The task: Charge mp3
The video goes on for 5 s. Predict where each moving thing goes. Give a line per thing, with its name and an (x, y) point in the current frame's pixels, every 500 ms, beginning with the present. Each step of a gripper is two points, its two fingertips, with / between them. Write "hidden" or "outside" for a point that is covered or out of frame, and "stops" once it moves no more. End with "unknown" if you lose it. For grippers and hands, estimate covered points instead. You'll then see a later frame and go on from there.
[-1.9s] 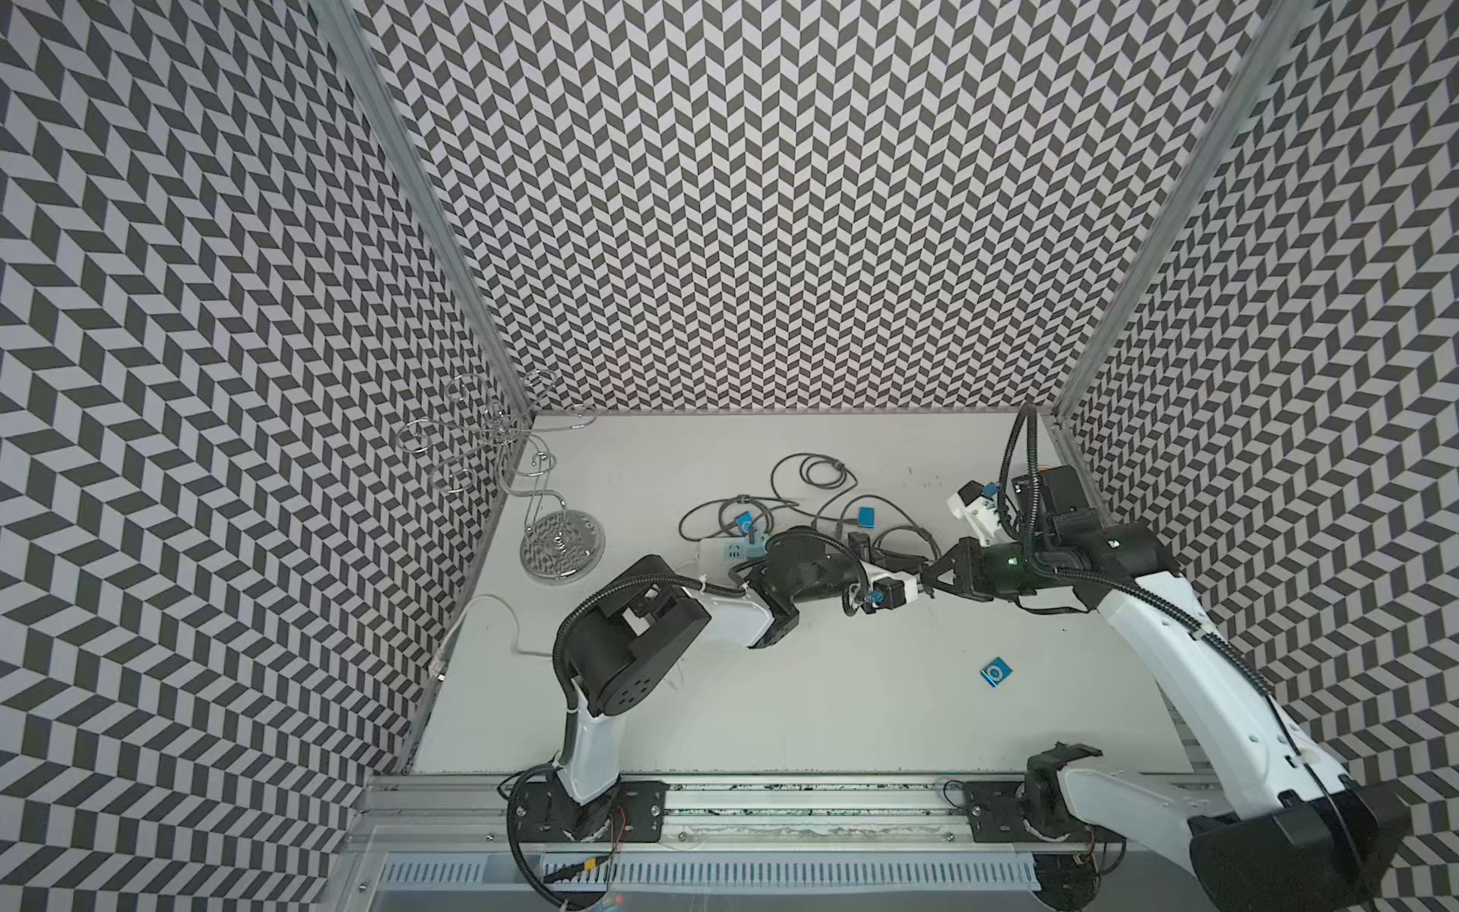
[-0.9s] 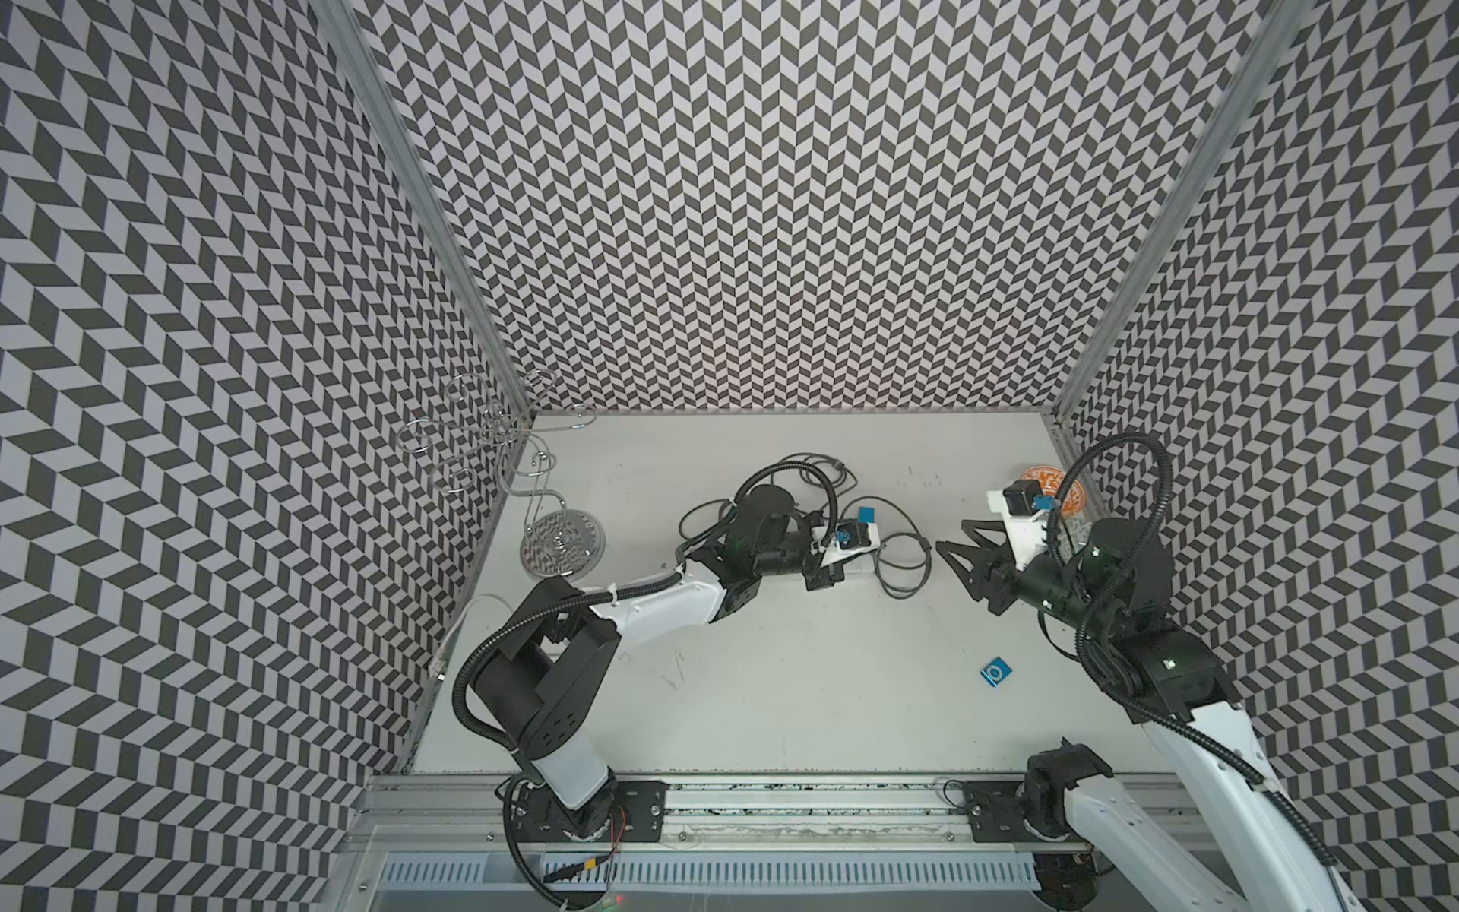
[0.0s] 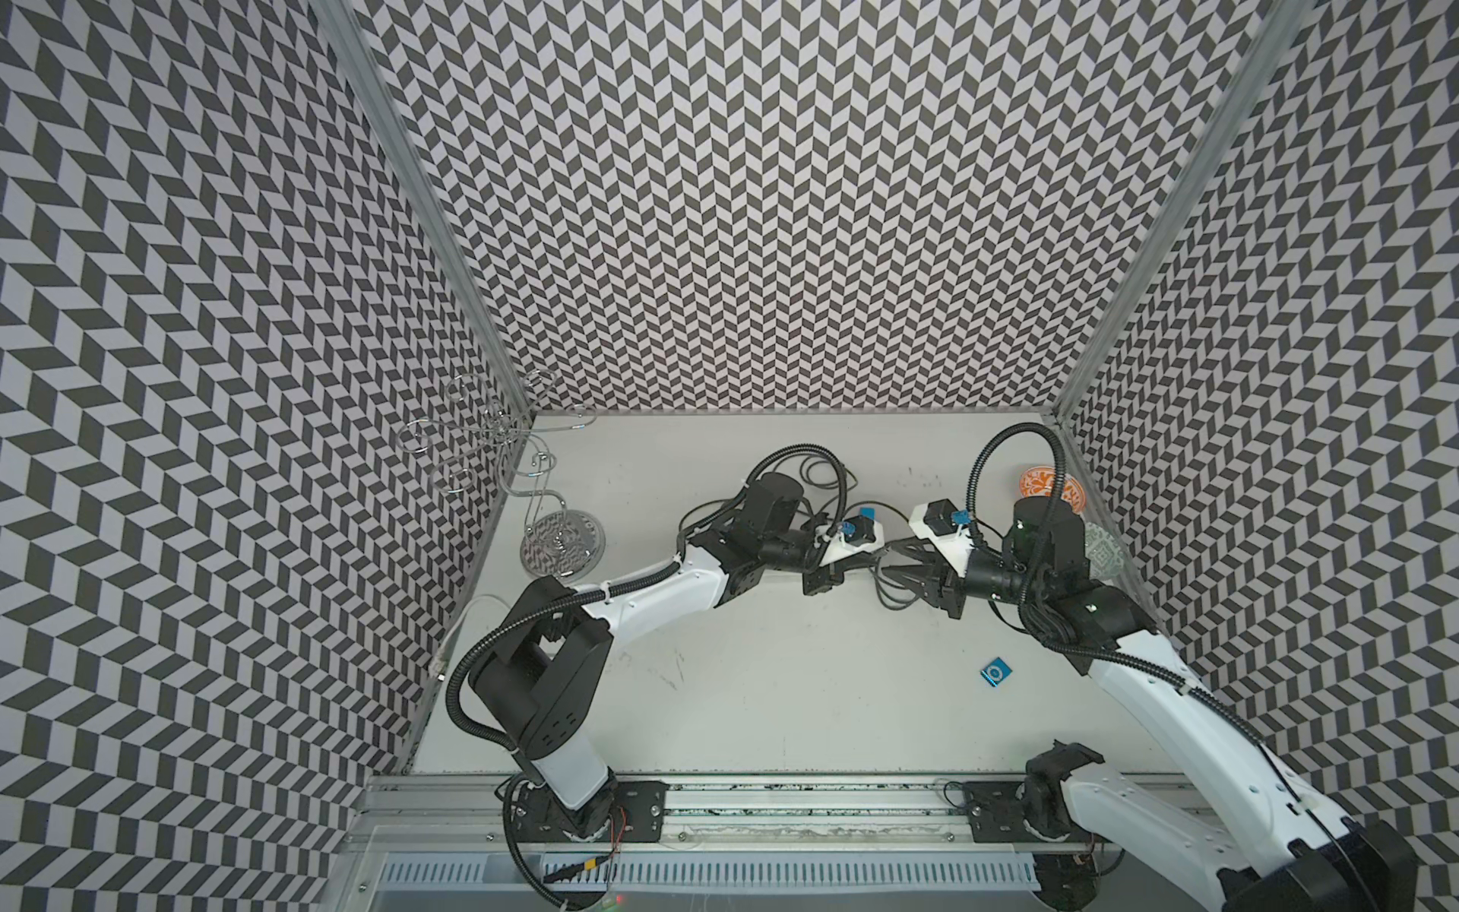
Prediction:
robot's left gripper: (875, 560)/(875, 562) (873, 558)/(874, 560) (875, 559)/(876, 561) (856, 523)/(867, 561) (848, 499)/(865, 530) (867, 511)/(877, 530) (878, 513)/(879, 514) (878, 517)/(878, 518) stops
robot's right gripper: (881, 570)/(889, 548) (876, 560)/(878, 552) (875, 556)/(878, 550) (882, 536)/(884, 534) (880, 509)/(881, 508) (881, 505)/(881, 503) (890, 501)/(897, 493) (896, 504)/(903, 494) (893, 516)/(898, 508) stops

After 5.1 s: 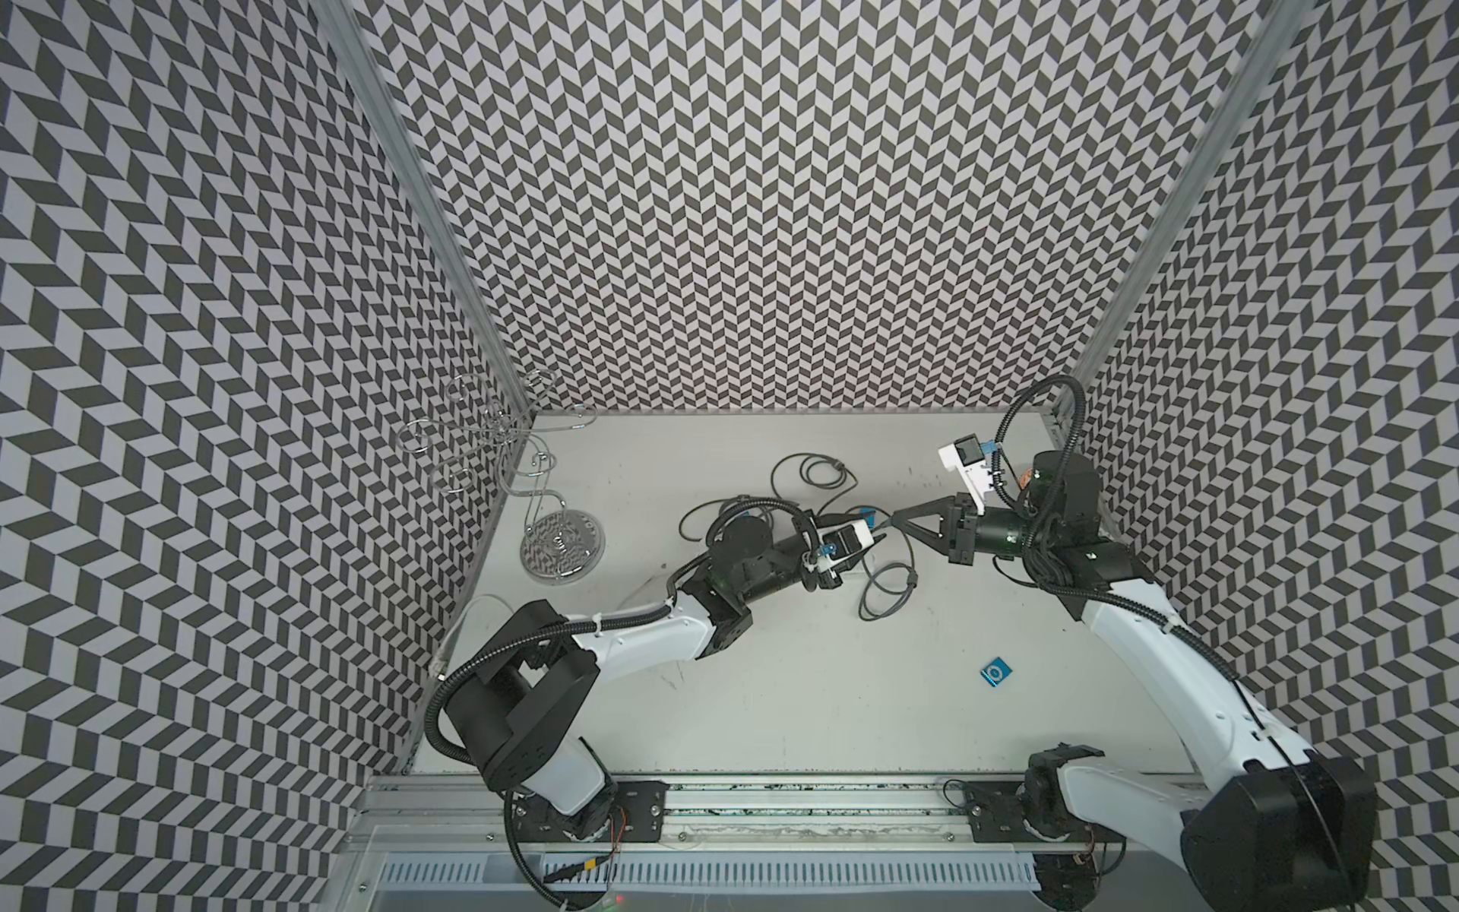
blue mp3 player: (996, 673) (996, 673) (996, 673) (996, 673) (996, 673) (996, 673) (996, 673) (996, 673) (996, 673) (996, 673) (953, 730)
gray charging cable: (889, 575) (883, 573) (879, 572) (878, 573) (878, 575) (878, 575) (878, 575) (877, 574) (871, 573) (848, 574) (843, 579)
robot's left gripper: (875, 513)/(884, 534) (869, 509)/(881, 530) (873, 515)/(883, 533) (876, 515)/(884, 529) (883, 520)/(887, 526) (883, 519)/(889, 528) (884, 517)/(891, 530) (886, 519)/(889, 525) (887, 521)/(889, 525) (858, 526)/(860, 530) (833, 536)/(835, 540)
robot's right gripper: (893, 519)/(893, 518) (892, 516)/(892, 516) (892, 513)/(893, 512) (892, 512)/(892, 511) (891, 516)/(891, 516) (891, 516)/(891, 516) (891, 516)/(891, 516) (891, 517)/(891, 516) (890, 517)/(894, 512) (971, 494)/(1004, 519) (963, 627)/(999, 666)

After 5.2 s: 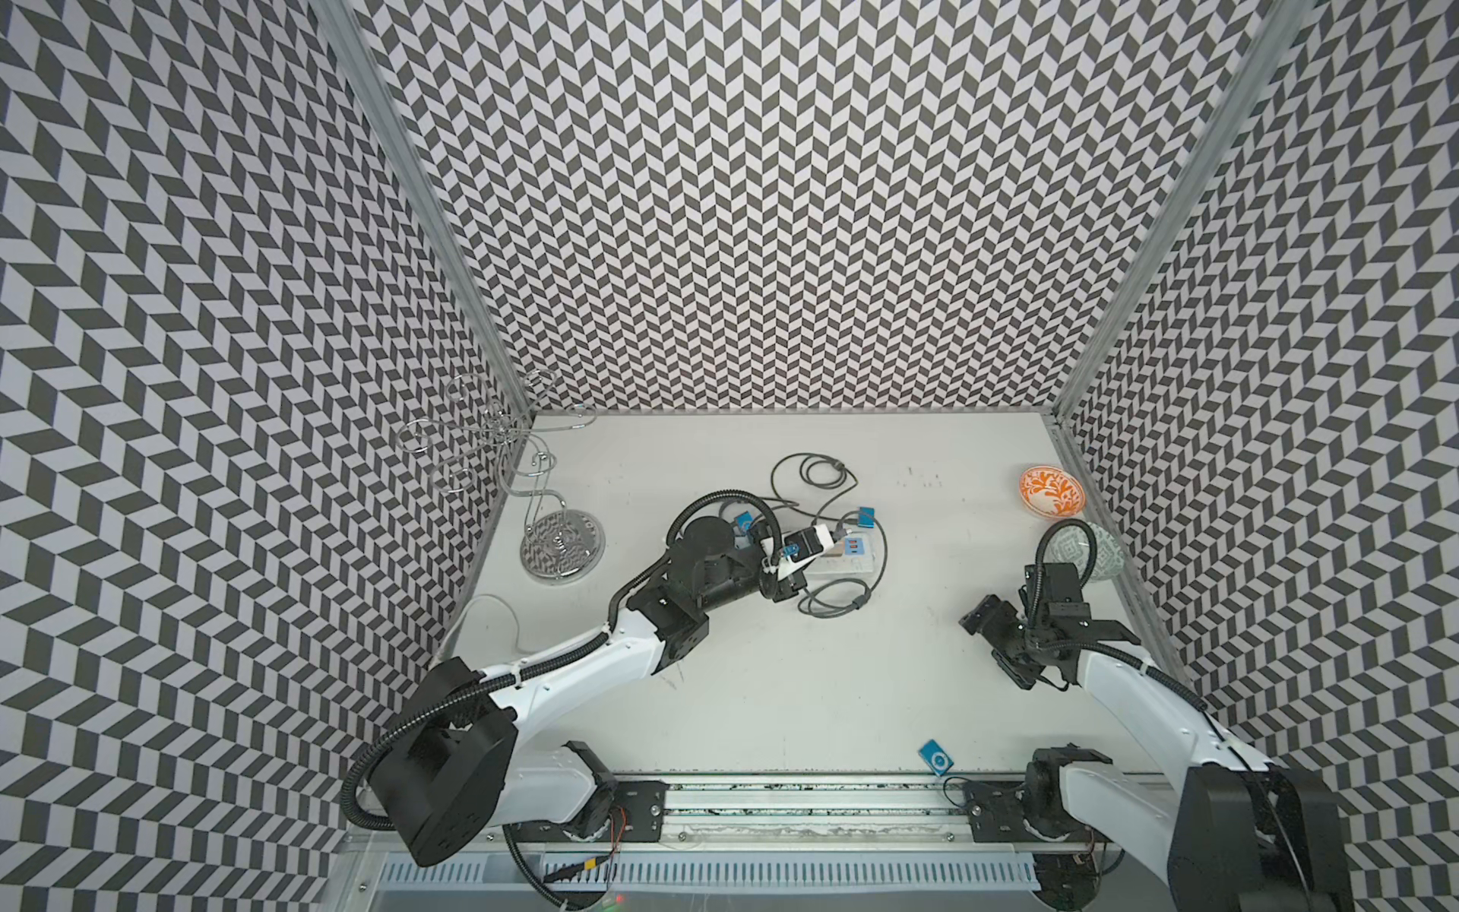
blue mp3 player: (935, 755) (923, 757) (923, 757) (923, 757) (916, 755) (903, 752) stops
robot's right gripper: (962, 622)/(998, 660) (930, 625)/(971, 645) (917, 691)/(965, 714) (910, 731)/(963, 757) (888, 740)/(942, 768) (855, 713)/(908, 739) (864, 715)/(918, 723) (867, 739)/(919, 735) (871, 745)/(920, 738) stops

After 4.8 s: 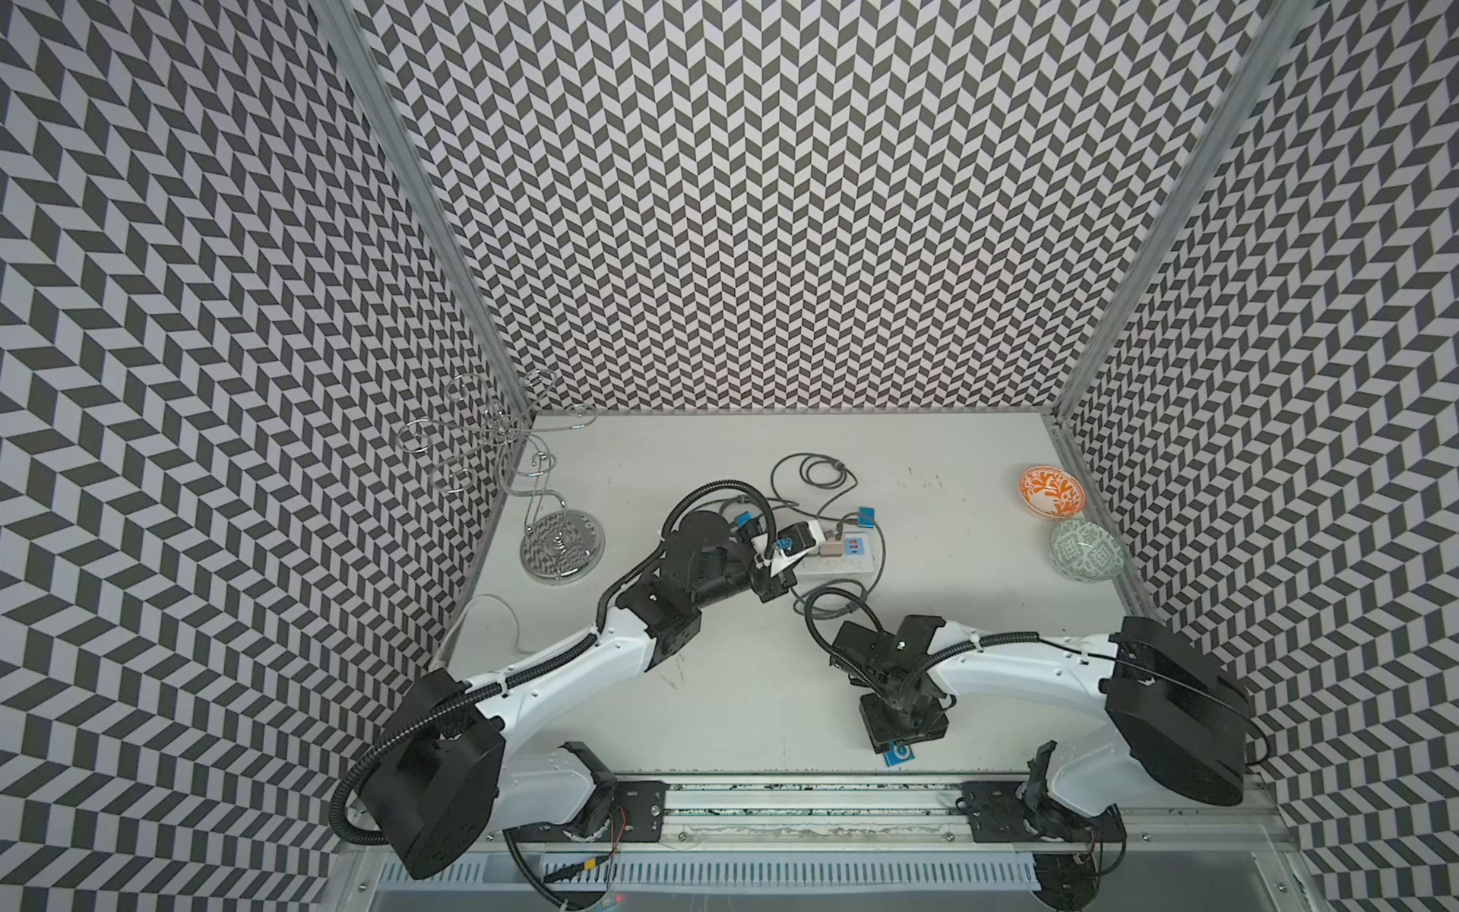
blue mp3 player: (896, 750) (896, 750) (891, 711) (895, 660) (900, 652) hidden hidden (903, 657) hidden hidden hidden
robot's left gripper: (818, 537)/(820, 540) (816, 534)/(817, 538) (812, 532)/(813, 535) (796, 515)/(798, 518) stops
robot's right gripper: (878, 748)/(913, 739) (882, 747)/(907, 740) (877, 707)/(901, 700) (876, 655)/(904, 642) (859, 642)/(909, 631) (859, 671)/(909, 679) (855, 646)/(904, 651) (872, 662)/(918, 661) (878, 671)/(922, 671) (850, 680)/(892, 681) (846, 671)/(888, 671)

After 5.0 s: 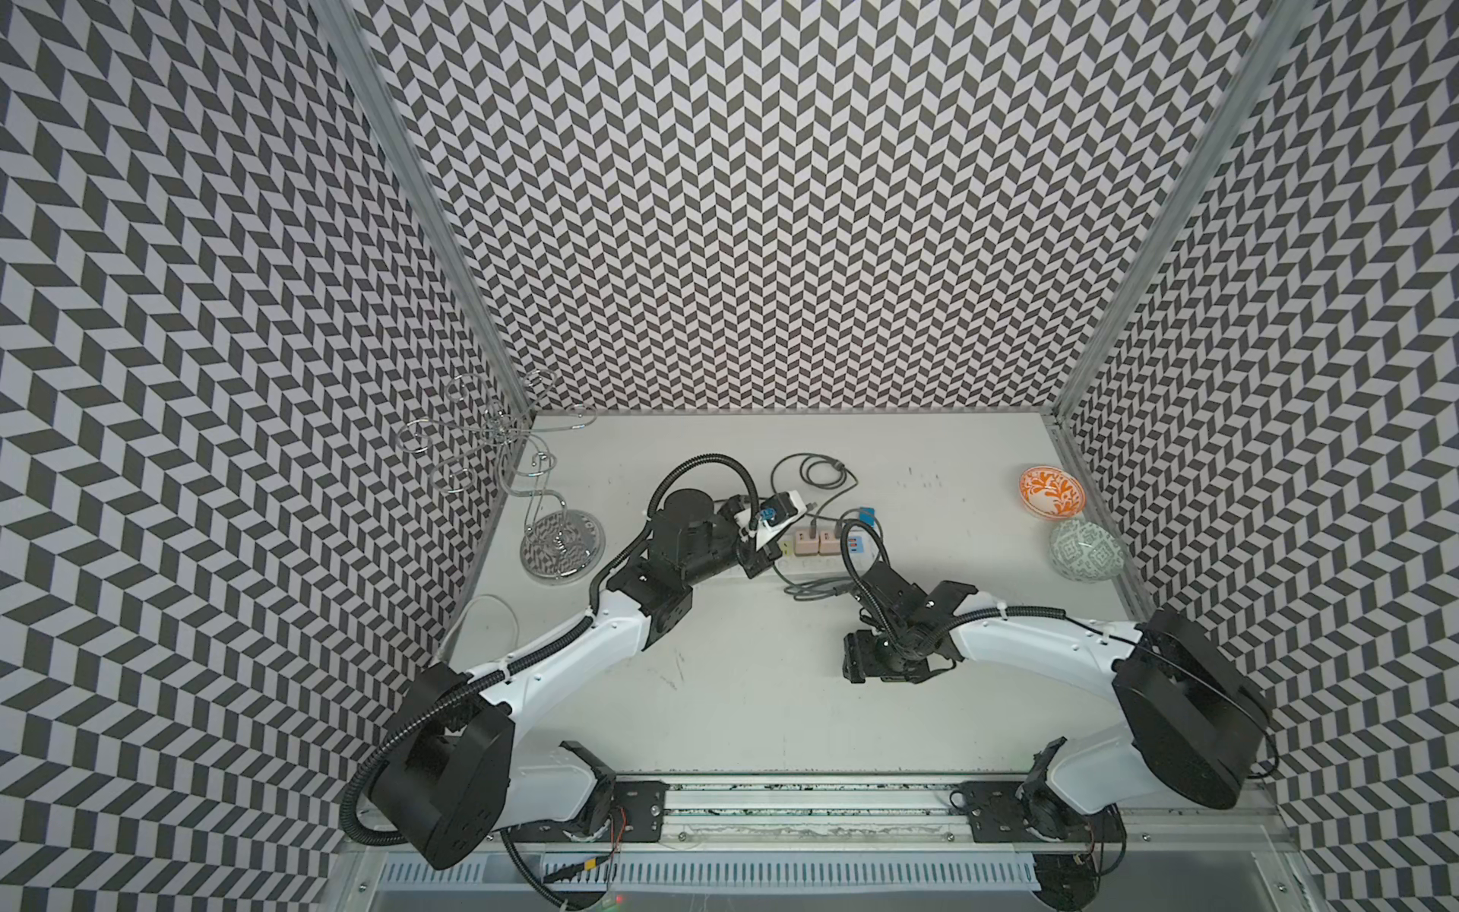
robot's left gripper: (798, 511)/(800, 514) (798, 511)/(800, 514) (798, 511)/(800, 514) (798, 512)/(800, 515) (799, 513)/(801, 516) (799, 513)/(801, 516) (800, 515)/(802, 518) (826, 528)/(828, 532) (847, 549)/(849, 552) stops
robot's right gripper: (846, 671)/(888, 671) (872, 660)/(915, 658) (870, 653)/(911, 650) (867, 645)/(907, 640) (882, 653)/(912, 650) (886, 650)/(904, 648) (882, 600)/(897, 599) (878, 534)/(892, 529) (875, 539)/(887, 532) stops

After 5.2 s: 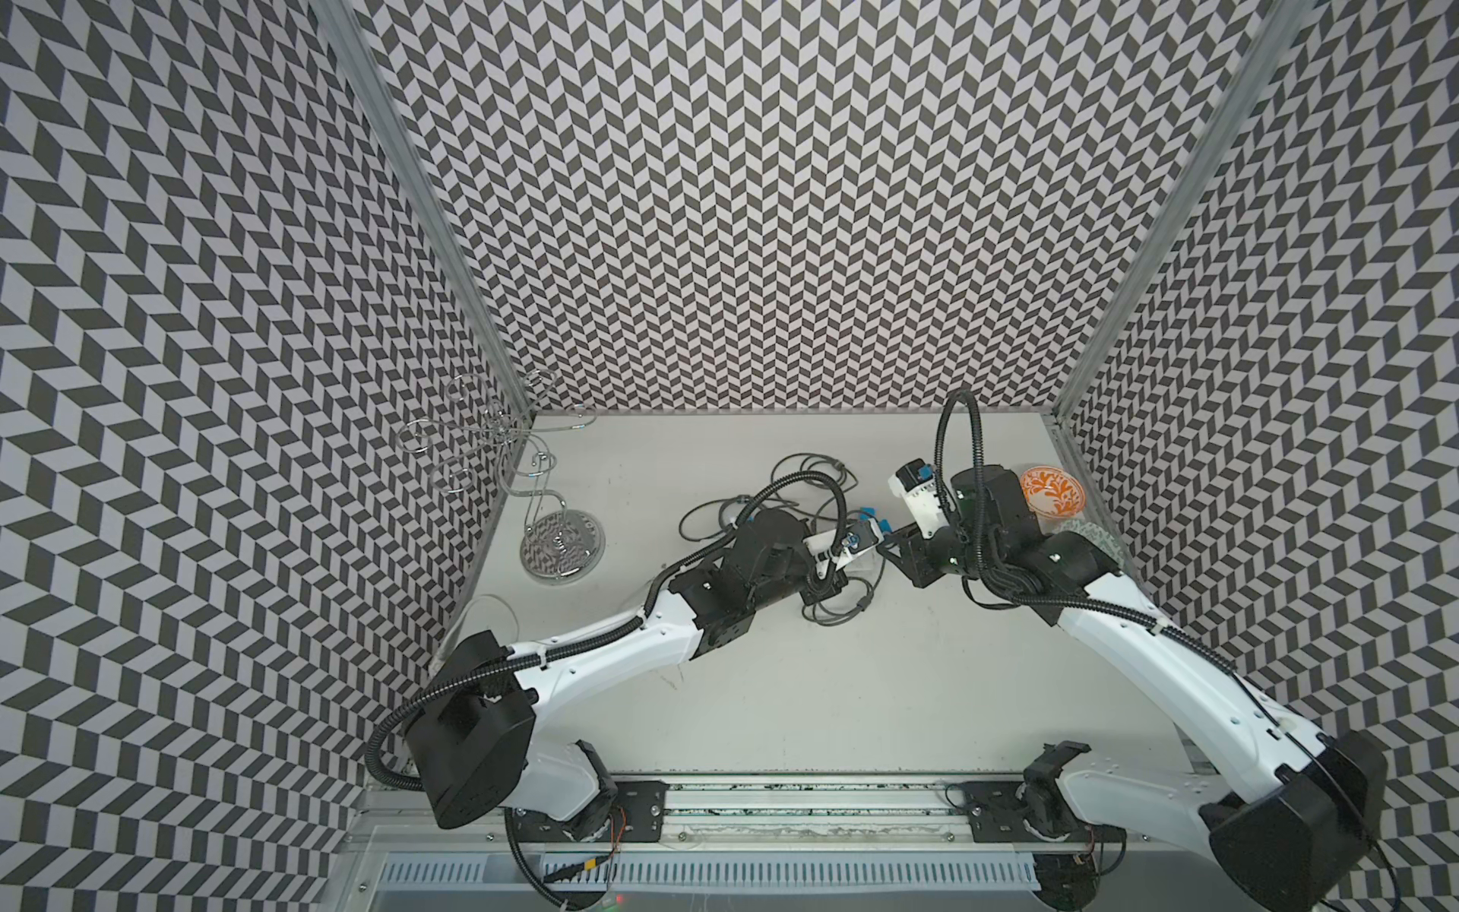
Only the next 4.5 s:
blue mp3 player: (880, 529) (882, 529) (882, 529) (883, 529) (885, 529) (886, 534) (884, 544) (882, 551) (881, 567) hidden
robot's left gripper: (854, 539)/(856, 543) (860, 540)/(862, 543) (859, 537)/(861, 540) (860, 537)/(862, 541) (864, 534)/(865, 538) (863, 536)/(865, 540) (859, 547)/(861, 551) (859, 556)/(860, 559) (855, 531)/(866, 559) (812, 490)/(835, 529)
robot's right gripper: (876, 547)/(888, 539) (879, 546)/(891, 539) (880, 544)/(892, 538) (880, 544)/(892, 538) (881, 544)/(894, 537) (878, 547)/(892, 541) (875, 560)/(888, 554) (871, 569)/(886, 565) (873, 570)/(887, 567) (887, 613)/(901, 612)

